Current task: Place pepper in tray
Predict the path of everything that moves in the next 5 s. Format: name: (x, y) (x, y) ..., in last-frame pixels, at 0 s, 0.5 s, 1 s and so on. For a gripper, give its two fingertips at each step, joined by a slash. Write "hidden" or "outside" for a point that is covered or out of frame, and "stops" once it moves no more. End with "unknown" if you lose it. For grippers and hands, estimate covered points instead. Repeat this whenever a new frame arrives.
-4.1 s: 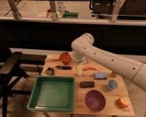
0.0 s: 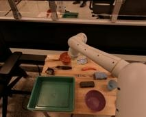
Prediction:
robot's right gripper: (73, 66)/(68, 54) (72, 67)/(67, 55) (73, 66)/(69, 54) (76, 66)/(72, 53) (81, 67)/(77, 54) (84, 68)/(79, 55) (87, 70)/(83, 58) (87, 71)/(83, 59) (88, 73)/(84, 62) (89, 74)/(86, 63) (89, 75)/(86, 64)

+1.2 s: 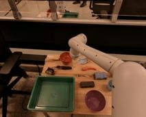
robot's right gripper: (74, 66)/(70, 54) (78, 66)/(74, 54) (82, 67)/(78, 55) (85, 69)/(81, 57) (87, 70)/(84, 58) (88, 72)/(85, 60) (87, 73)/(84, 62) (88, 75)/(85, 64) (90, 75)/(87, 65) (89, 75)/(86, 65) (89, 75)/(86, 64)

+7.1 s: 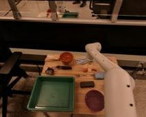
robot's right gripper: (89, 71)/(85, 60) (89, 73)/(86, 63) (90, 73)/(87, 62) (90, 73)/(87, 62) (90, 73)/(87, 63) (91, 73)/(88, 62) (91, 73)/(89, 63) (91, 73)/(89, 65) (91, 72)/(89, 65) (91, 72)/(89, 65) (90, 69)/(90, 68)

